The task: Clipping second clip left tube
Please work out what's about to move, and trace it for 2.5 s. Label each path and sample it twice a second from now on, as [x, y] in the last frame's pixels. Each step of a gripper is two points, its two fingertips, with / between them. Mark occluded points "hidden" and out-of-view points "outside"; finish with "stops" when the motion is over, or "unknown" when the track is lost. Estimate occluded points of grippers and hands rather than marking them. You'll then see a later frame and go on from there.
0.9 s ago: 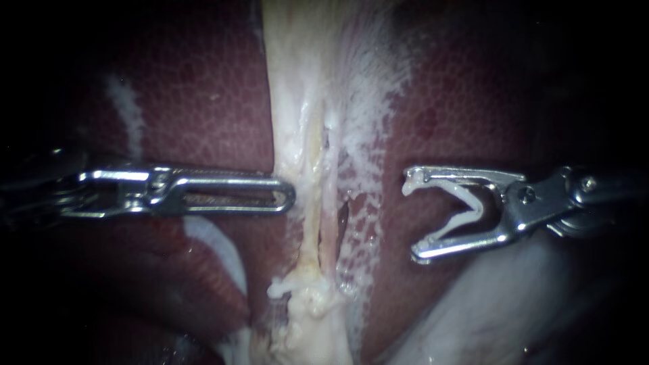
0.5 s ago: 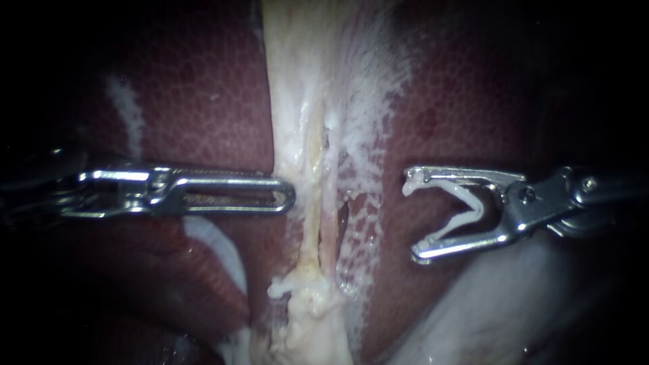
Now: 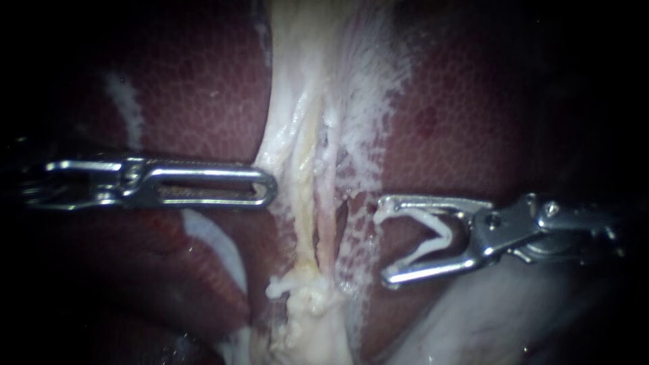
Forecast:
white surgical clip: [417, 235] [358, 260] [337, 268] [316, 276] [290, 283] [287, 281]
left gripper: [276, 184]/[274, 194] [262, 182]/[260, 193] stops
right gripper: [378, 202]/[383, 281] [326, 229]/[327, 298] [307, 238]/[306, 306] [288, 247]/[285, 315] [268, 255]/[258, 320] [265, 255]/[254, 318]

